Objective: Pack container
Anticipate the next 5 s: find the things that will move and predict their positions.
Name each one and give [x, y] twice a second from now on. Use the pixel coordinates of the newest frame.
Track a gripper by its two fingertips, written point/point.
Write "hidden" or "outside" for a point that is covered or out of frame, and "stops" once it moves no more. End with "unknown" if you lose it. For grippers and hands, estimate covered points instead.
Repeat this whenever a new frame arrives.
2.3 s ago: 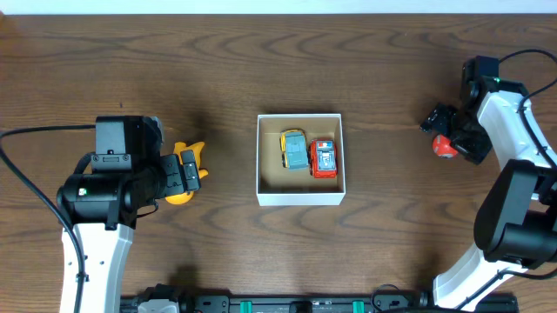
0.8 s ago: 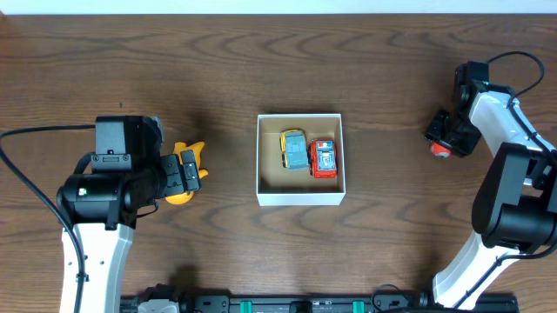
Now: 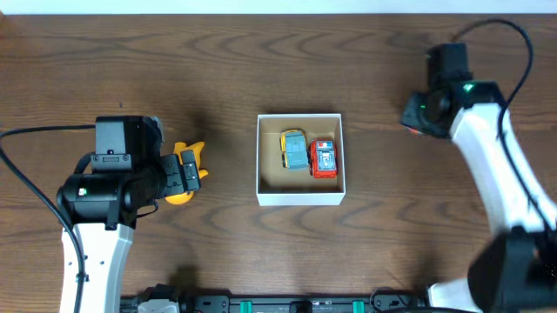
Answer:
red eyeball ball: [419, 123] hidden hidden hidden hidden hidden [266, 146] stops
robot's left gripper: [147, 177]/[194, 168] [147, 177]/[194, 168] [147, 177]/[194, 168] [147, 177]/[194, 168] [147, 177]/[194, 168] [147, 177]/[194, 168] [147, 177]/[194, 168] [146, 179]/[193, 176] [77, 154]/[130, 137] [84, 147]/[130, 137] [94, 144]/[135, 138]
robot's right gripper: [405, 114]/[423, 120] [292, 121]/[310, 117] [268, 137]/[284, 132] [263, 144]/[277, 139] [256, 144]/[282, 136] [258, 143]/[280, 136] [269, 138]/[269, 138] [390, 112]/[435, 127] [417, 129]/[462, 150] [409, 140]/[455, 156] [408, 140]/[455, 156]

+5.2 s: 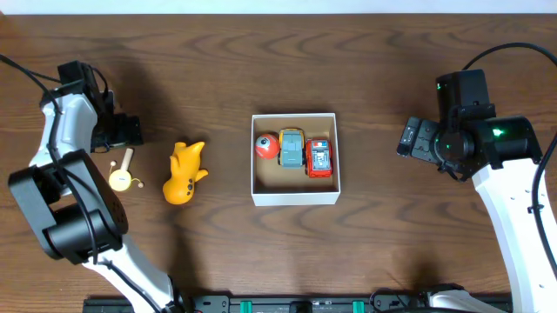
yellow rattle drum with wooden handle: [122, 175] [122, 175] [122, 175] [122, 175] [122, 175] [122, 175] [122, 175] [122, 175] [128, 178] [134, 182] [134, 182]
robot's left gripper: [95, 149]/[136, 143] [103, 151]/[142, 145] [103, 151]/[142, 144] [106, 152]/[145, 146] [116, 152]/[148, 146] [124, 151]/[141, 147] [127, 150]/[138, 148] [128, 150]/[137, 148] [131, 149]/[134, 148] [131, 149]/[134, 148] [112, 160]/[149, 149]

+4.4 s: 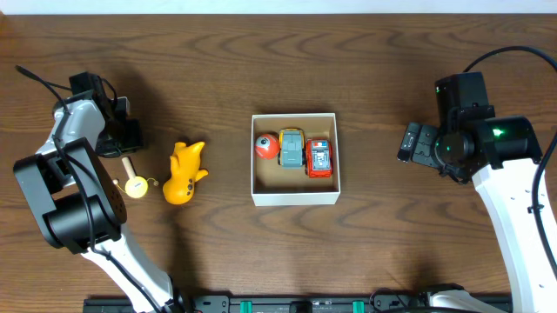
yellow rattle drum with wooden handle: [134, 182] [134, 182] [134, 182] [135, 182] [138, 183] [142, 182] [176, 145] [260, 166] [275, 179] stops
robot's left gripper: [131, 149]/[134, 148] [112, 156]/[149, 147] [113, 176]/[149, 159] [122, 169]/[138, 161] [128, 165]/[132, 164] [133, 168]/[137, 167] [177, 115]/[181, 115] [285, 141]/[288, 145] [299, 167]/[301, 170] [291, 163]/[302, 185] [240, 128]/[272, 165]

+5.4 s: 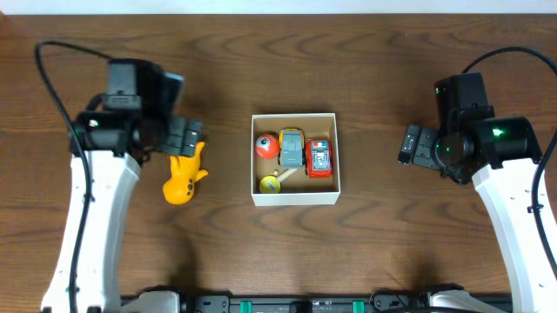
orange rubber animal toy: [184, 174] [184, 174] [184, 175] [185, 171] [225, 160] [293, 161] [290, 179] [294, 180] [293, 181] [293, 181] [291, 189]
red toy fire truck: [319, 158] [319, 158] [319, 158] [319, 158] [319, 158] [319, 158] [320, 159] [325, 160] [325, 160] [325, 162] [326, 172]
robot's left gripper: [142, 127]/[188, 136] [157, 160]/[195, 161] [167, 168]/[192, 168] [182, 170]/[183, 170] [220, 116]/[221, 117] [300, 155]/[301, 156] [290, 172]/[297, 183] [285, 167]/[298, 187] [289, 138]/[307, 165] [297, 153]/[306, 167] [298, 171]/[306, 179]
robot's right gripper: [409, 150]/[459, 164] [415, 147]/[464, 164] [428, 147]/[476, 168] stops

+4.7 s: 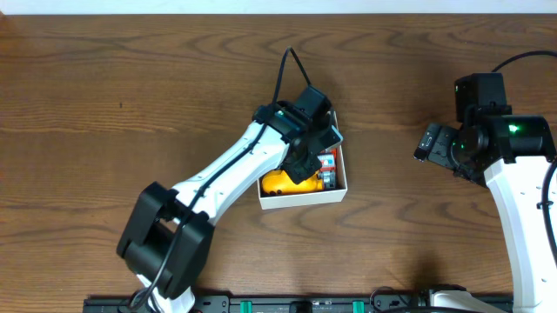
orange rubber animal toy: [291, 182] [291, 194] [291, 203] [290, 201] stops
white cardboard box: [300, 160] [300, 172] [299, 181] stops
red toy fire truck: [326, 166] [326, 176] [326, 184] [326, 183] [324, 181] [323, 179] [323, 179] [323, 179] [324, 181] stops
robot's left gripper: [298, 162]/[306, 173] [296, 181]/[302, 187] [305, 193]/[312, 201] [301, 189]/[313, 202] [288, 162]/[308, 188] [262, 136]/[294, 170] [265, 175]/[296, 204] [282, 180]/[295, 192] [296, 185]/[301, 190] [301, 197]/[306, 202] [303, 204]/[305, 206]

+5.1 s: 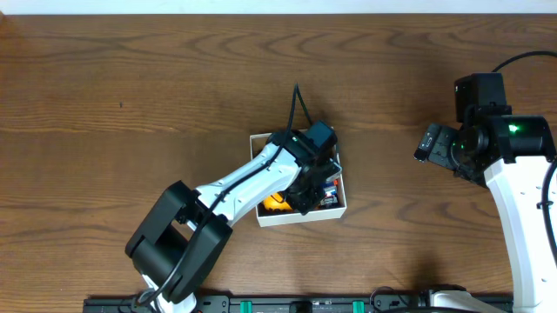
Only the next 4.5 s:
robot's left gripper: [302, 205]/[304, 207] [282, 183]/[302, 205] [266, 171]/[296, 204] [204, 115]/[247, 132] [143, 114]/[192, 114] [123, 143]/[178, 141] [129, 172]/[181, 169] [134, 191]/[185, 189] stops
robot's right gripper: [428, 151]/[476, 172] [428, 151]/[476, 172] [428, 146]/[476, 167] [425, 83]/[475, 95] [432, 73]/[483, 84] [454, 134]/[509, 152] [436, 179]/[484, 196] [431, 201]/[480, 216] [430, 191]/[478, 205] [409, 173]/[457, 173]

